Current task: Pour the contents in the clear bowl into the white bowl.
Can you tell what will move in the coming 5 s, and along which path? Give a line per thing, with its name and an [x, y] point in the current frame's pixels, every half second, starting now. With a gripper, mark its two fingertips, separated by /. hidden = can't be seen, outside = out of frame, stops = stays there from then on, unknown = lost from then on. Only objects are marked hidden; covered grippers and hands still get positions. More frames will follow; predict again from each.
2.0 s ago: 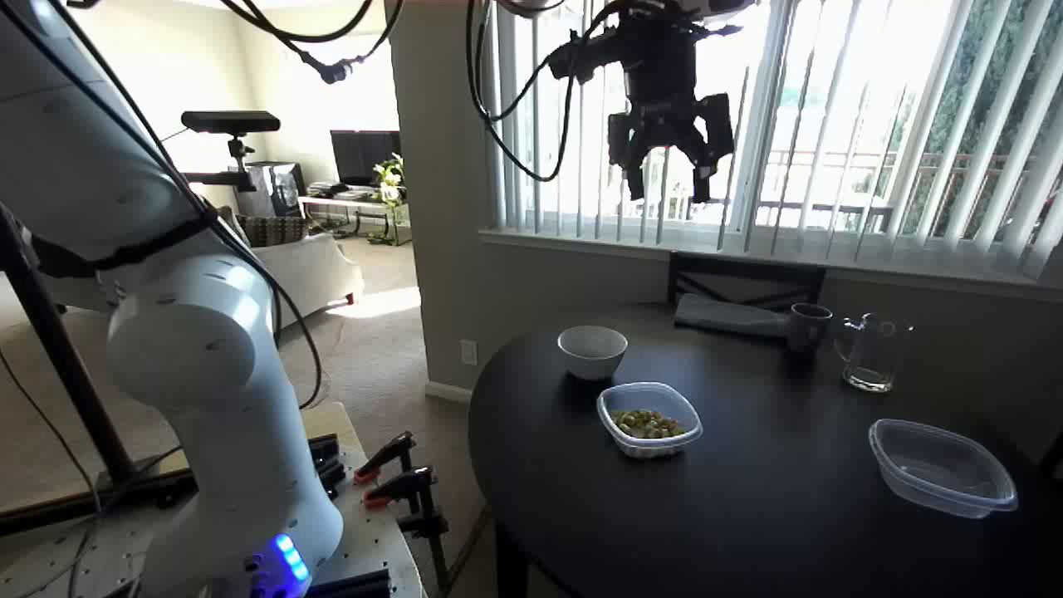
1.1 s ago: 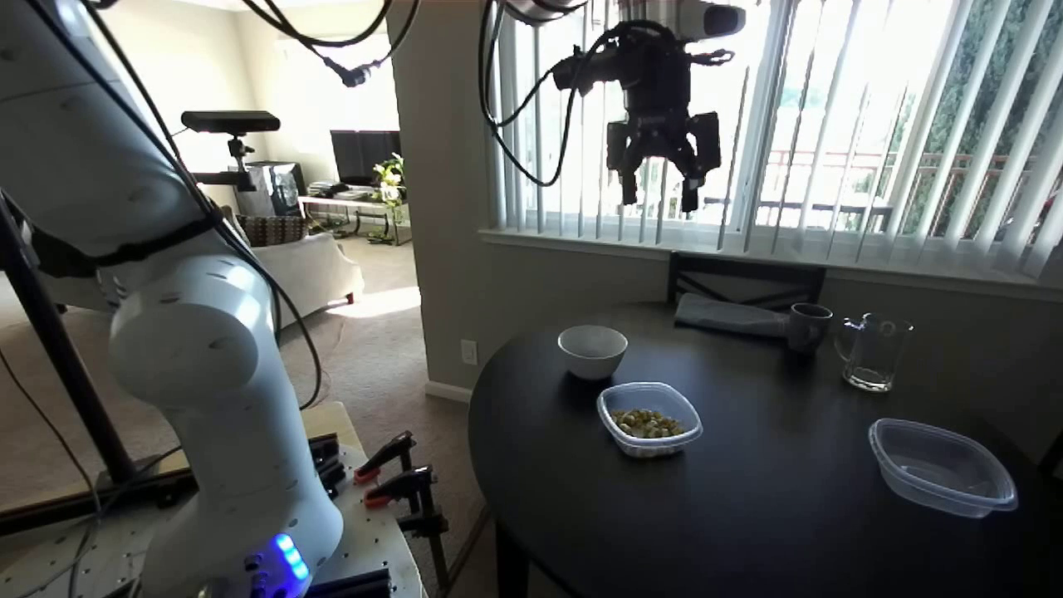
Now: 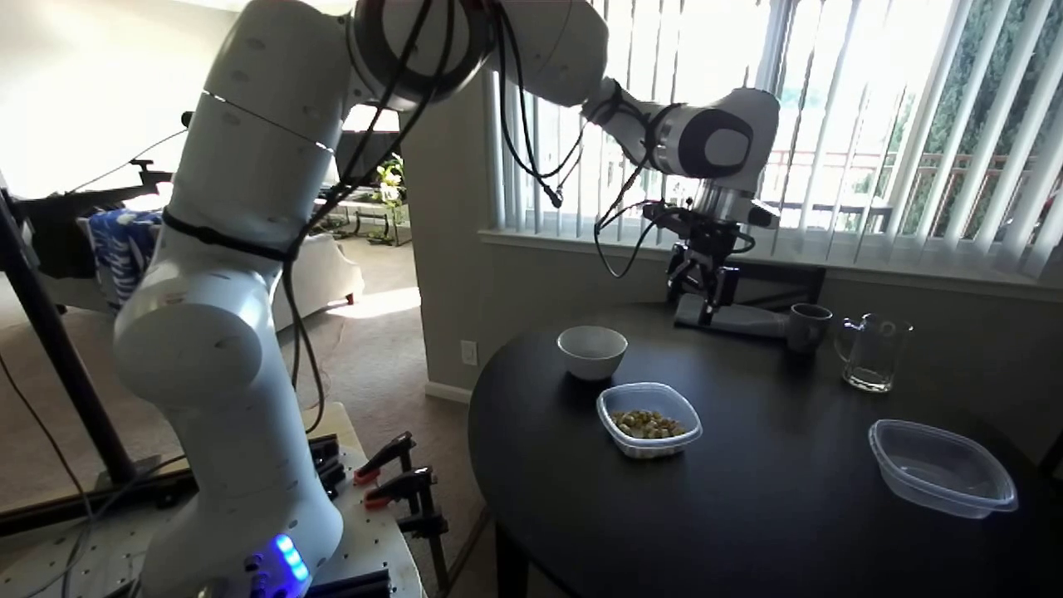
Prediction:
gripper: [702, 325]/[674, 304] [704, 324]/[675, 303] [673, 369]/[659, 341] [662, 409]/[656, 377] [650, 420]/[640, 390] [648, 420]/[636, 391] [629, 416]/[614, 388] [627, 398]/[609, 373] [632, 388]/[613, 364] [633, 394]/[616, 370] [634, 402]/[618, 378]

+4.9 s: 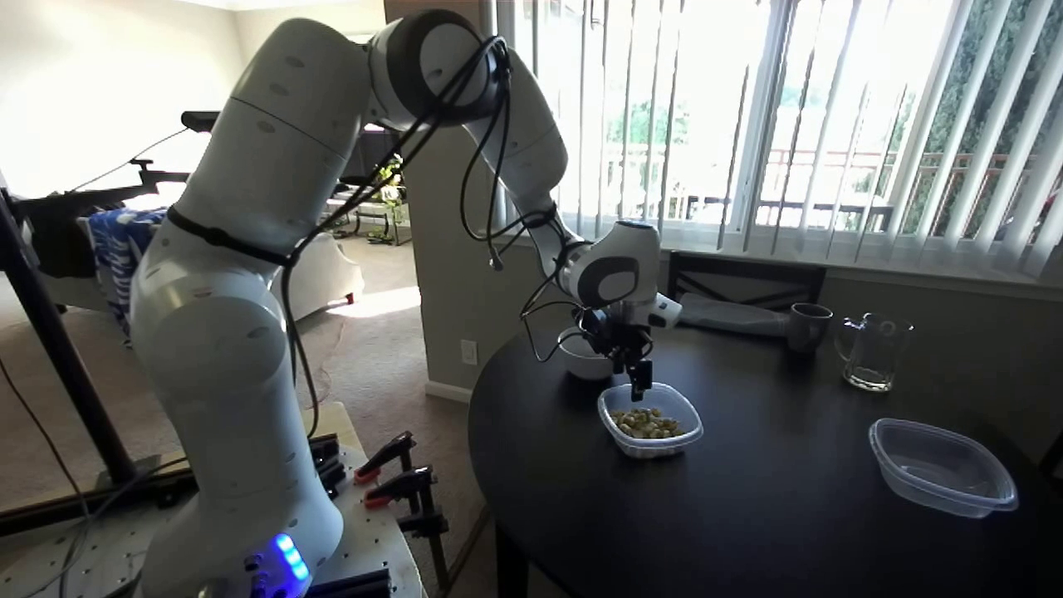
clear plastic bowl with food: [649, 420] [649, 420] [648, 417] [654, 414] [653, 415] [625, 408] [607, 395] [599, 379] [589, 373] [585, 372] [580, 357]
gripper: [635, 400]/[619, 376] [631, 405]/[620, 386] [627, 401]/[624, 394] [643, 394]/[643, 393] [645, 396]/[645, 395] [615, 394]/[614, 393] [591, 377]/[591, 375] [585, 358]/[584, 356] [568, 350]/[568, 348] stops

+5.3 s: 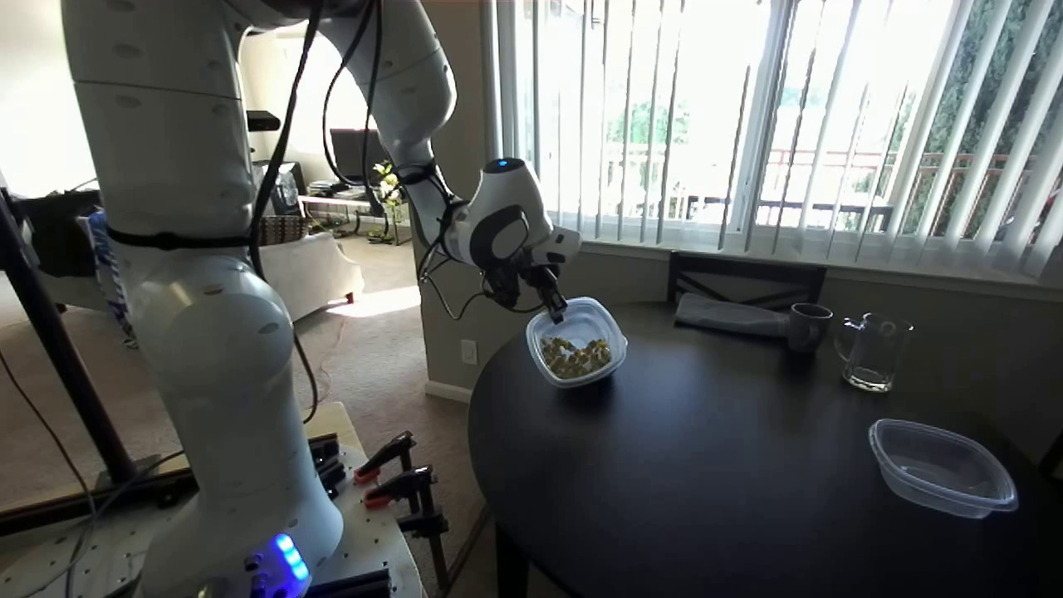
clear plastic bowl with food: [576, 342] [556, 296] [557, 276] [583, 279] [599, 279] [605, 273] [610, 272] [615, 271] [617, 273] [613, 277] [603, 283]
gripper: [558, 323]/[557, 322] [535, 279]/[534, 278] [536, 252]/[535, 251] [569, 258]/[568, 257] [583, 263]/[582, 261] [597, 236]/[596, 234] [606, 237]/[605, 235] [604, 245]/[604, 244] [606, 246]/[606, 244] [601, 250]/[601, 248] [594, 257]/[594, 255]

